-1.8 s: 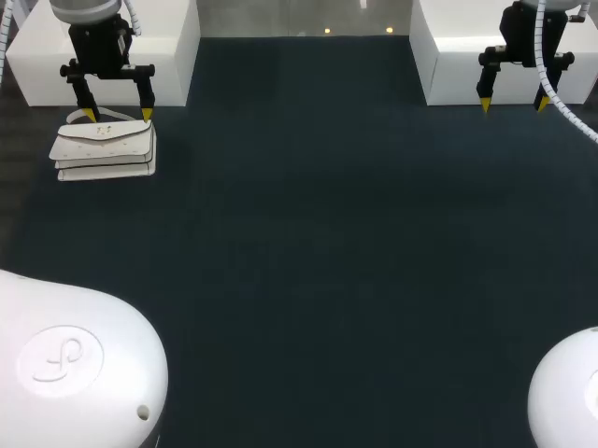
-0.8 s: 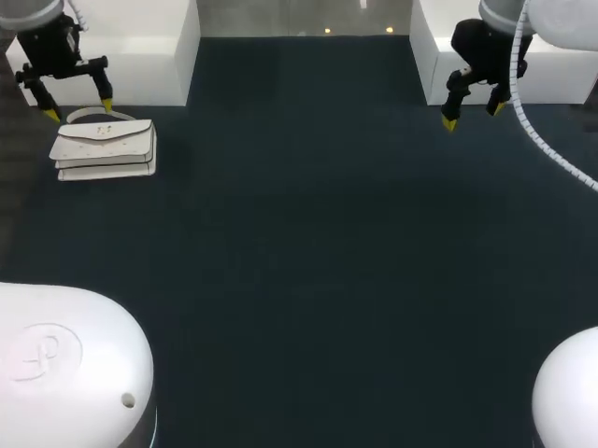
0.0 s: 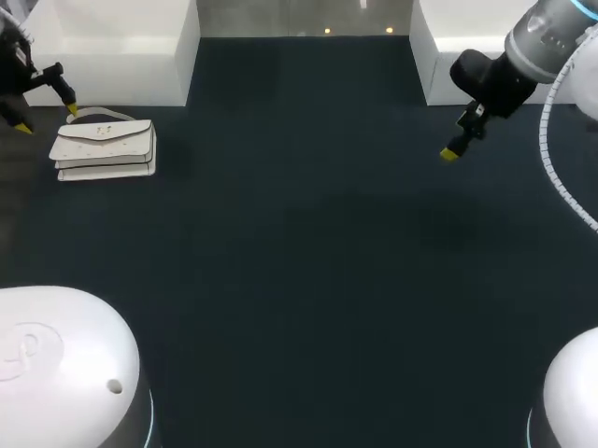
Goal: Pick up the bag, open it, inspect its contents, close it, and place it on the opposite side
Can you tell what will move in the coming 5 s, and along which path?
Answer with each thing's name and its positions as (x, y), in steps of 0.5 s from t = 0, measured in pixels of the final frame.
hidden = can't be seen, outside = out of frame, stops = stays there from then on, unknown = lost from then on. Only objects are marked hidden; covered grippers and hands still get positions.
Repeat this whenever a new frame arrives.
white handbag: (104, 149) (104, 149) (104, 149) (104, 149) (104, 149) (104, 149) (107, 149) (123, 152) (139, 157) (143, 159) (145, 159)
robot's left gripper: (50, 117) (33, 119) (25, 122) (27, 122) (33, 139) (46, 140) (51, 145) (70, 147) (89, 148) (77, 149) (92, 156)
robot's right gripper: (457, 136) (421, 149) (399, 164) (387, 161) stops

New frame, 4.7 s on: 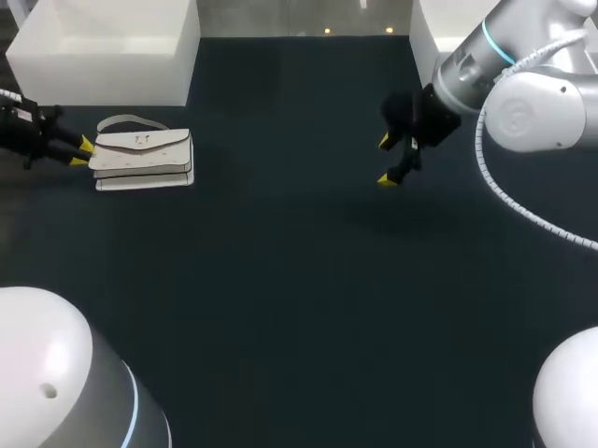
white handbag: (143, 159) (147, 159) (175, 166) (182, 168) (215, 174) (249, 185) (277, 189) (292, 185) (300, 184) stops
robot's left gripper: (85, 153) (95, 156) (126, 162) (133, 164) (166, 167) (202, 177) (231, 181) (245, 177) (253, 176) (255, 174) (248, 172)

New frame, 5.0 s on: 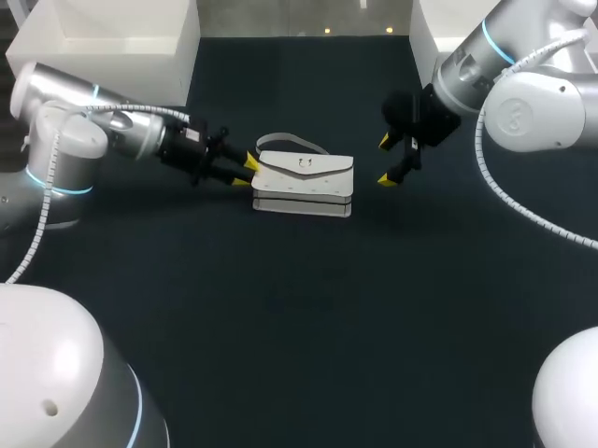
robot's left gripper: (248, 172) (255, 170) (256, 172) (260, 170) (229, 145) (212, 125) (207, 120) (209, 110) (226, 92) (229, 98) (240, 106)
robot's right gripper: (386, 161) (386, 161) (386, 161) (386, 161) (384, 154) (377, 152) (369, 159) (367, 157) (350, 160) (346, 178) (342, 186)

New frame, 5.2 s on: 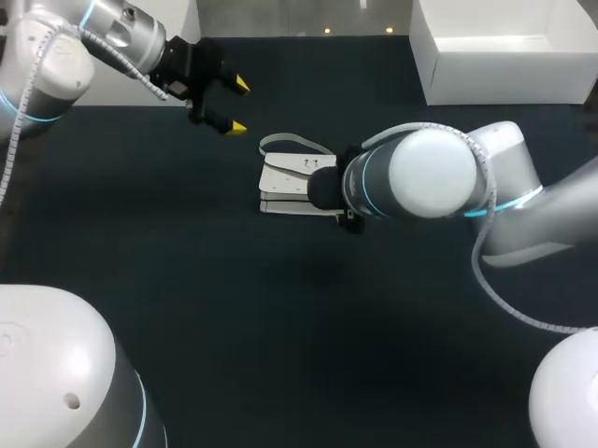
robot's left gripper: (240, 107) (254, 118) (256, 121) (257, 124) (258, 126) (261, 131) (279, 147) (285, 160) (289, 160) (294, 159) (294, 144)

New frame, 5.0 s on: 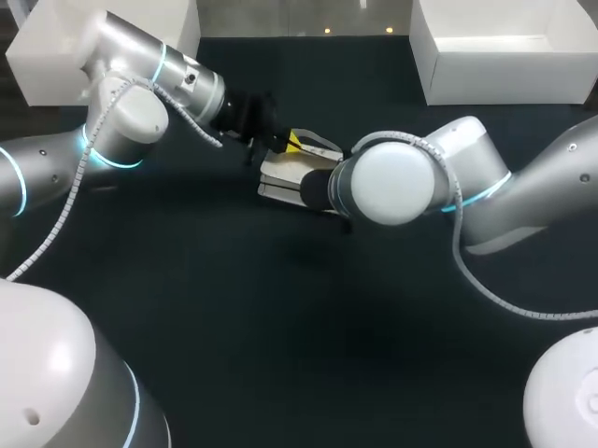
white handbag: (310, 176) (308, 176) (308, 179) (308, 180) (308, 179) (308, 175) (308, 168) (307, 159) (302, 146) stops
robot's left gripper: (294, 144) (287, 131) (292, 145) (297, 147) (300, 144) (299, 143) (299, 139) (298, 124) (292, 105) stops
robot's right gripper: (340, 189) (340, 191) (340, 191) (340, 191) (340, 191) (340, 191) (339, 189) (344, 171) (349, 153) (344, 140) (338, 129)

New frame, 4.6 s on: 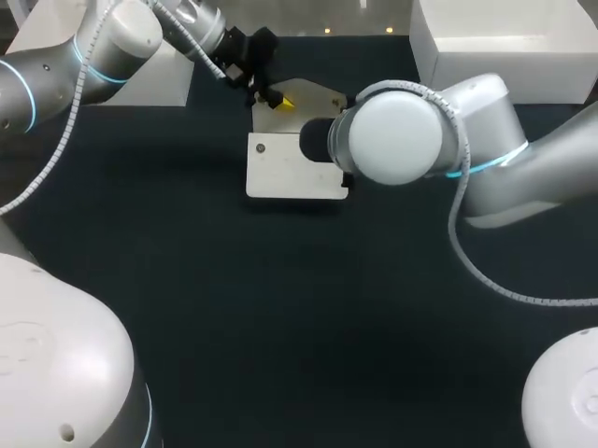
robot's right gripper: (343, 139) (337, 127) (331, 121) (328, 129) (329, 140) (330, 139) (327, 144) (330, 151) (328, 148) stops

